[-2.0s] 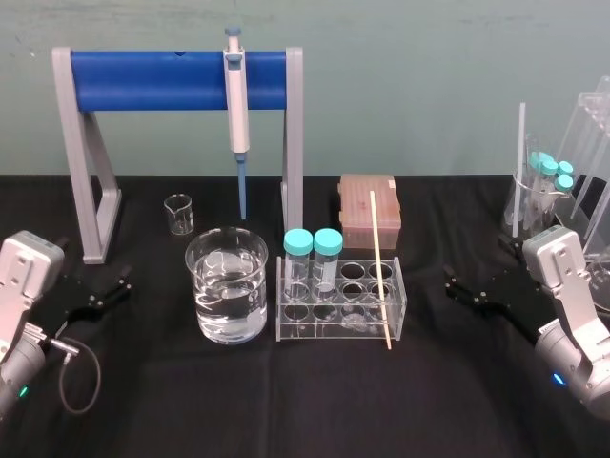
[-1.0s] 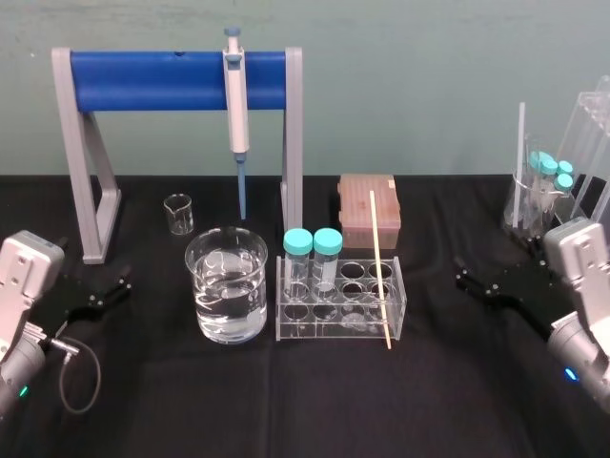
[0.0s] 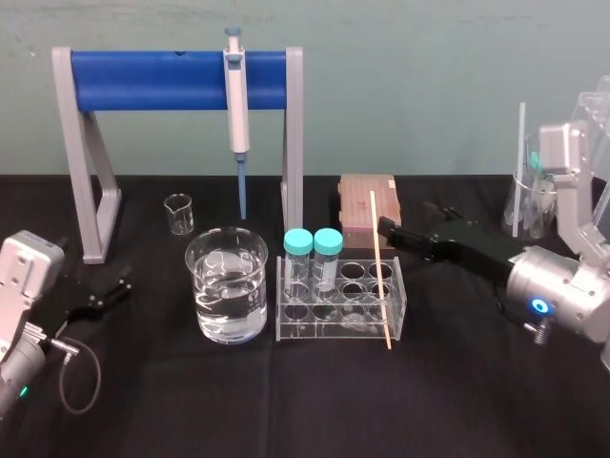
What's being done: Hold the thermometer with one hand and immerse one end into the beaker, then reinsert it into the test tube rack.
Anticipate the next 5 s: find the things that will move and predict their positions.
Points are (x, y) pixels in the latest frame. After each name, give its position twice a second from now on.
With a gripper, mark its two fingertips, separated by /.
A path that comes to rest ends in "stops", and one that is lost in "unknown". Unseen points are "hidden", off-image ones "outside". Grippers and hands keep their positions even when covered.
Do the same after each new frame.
thin rod thermometer: (380, 270) (380, 270) (380, 270) (380, 270) (380, 270) (380, 270) (380, 270) (381, 270) (381, 270) (384, 260) (390, 236)
robot's right gripper: (377, 219)/(417, 207) (354, 199)/(396, 190) (349, 204)/(392, 195) (351, 209)/(393, 201) (349, 213)/(391, 205) (348, 213)/(390, 205) (352, 212)/(384, 206) (364, 211)/(376, 208) (371, 211)/(373, 210) (373, 202)/(376, 201) (382, 180)/(385, 179)

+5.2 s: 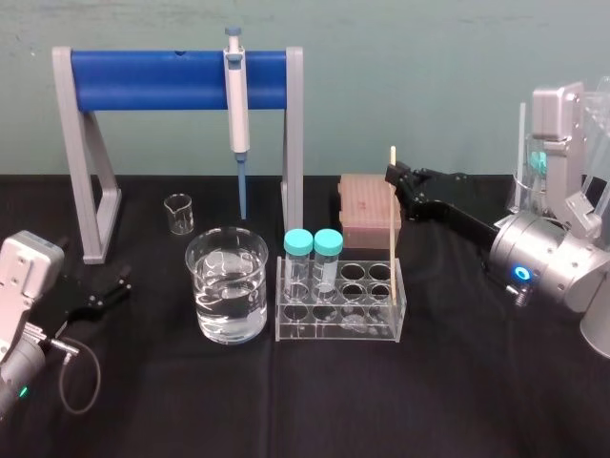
thin rod thermometer: (393, 226) (349, 196) (305, 166) (261, 136) (247, 157) (233, 177) (219, 198) (220, 203) (220, 209) (220, 213) (220, 214)
robot's right gripper: (387, 168)/(390, 167) (398, 120)/(401, 119) (355, 67)/(358, 66) (249, 72)/(252, 70) (201, 95)/(204, 93) (202, 129)/(205, 127) (205, 141)/(207, 140) (206, 150)/(209, 148) (207, 155)/(209, 153) (206, 159)/(209, 157) (205, 162)/(208, 160)

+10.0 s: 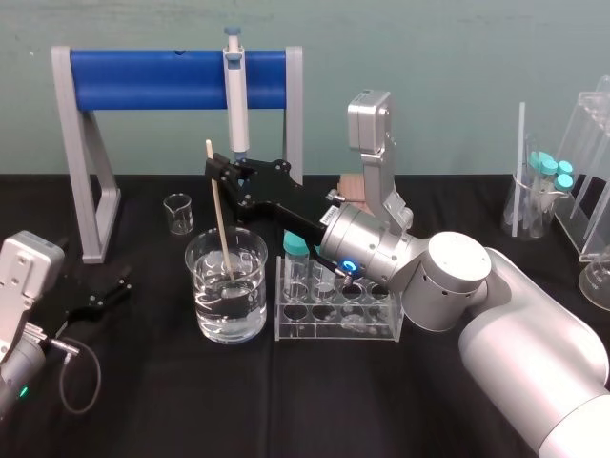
thin rod thermometer: (220, 214) (220, 214) (229, 180) (256, 114) (342, 157) (409, 194) (403, 205) (396, 215) (386, 230) (380, 244) (380, 251)
robot's right gripper: (206, 162)/(208, 160) (206, 162)/(208, 160) (212, 129)/(215, 128) (260, 44)/(263, 43) (362, 71)/(365, 70) (415, 134)/(418, 133) (409, 145)/(411, 144) (401, 159)/(404, 158) (387, 176)/(389, 175) (379, 192)/(381, 191) (376, 199)/(379, 198)

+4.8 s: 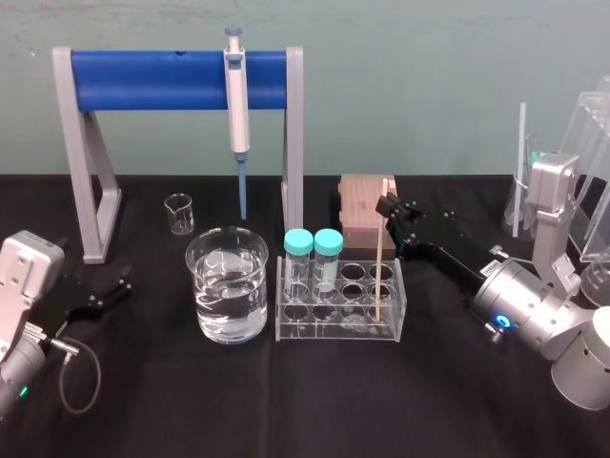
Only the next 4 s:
thin rod thermometer: (380, 250) (378, 253) (378, 255) (382, 256) (380, 271) stops
robot's right gripper: (378, 199)/(381, 197) (375, 201)/(378, 200) (375, 202)/(378, 201) (364, 204)/(383, 195) (354, 209)/(392, 190) (355, 202)/(396, 183) (409, 119)/(463, 116) (429, 170)/(482, 174) (417, 186)/(468, 190)

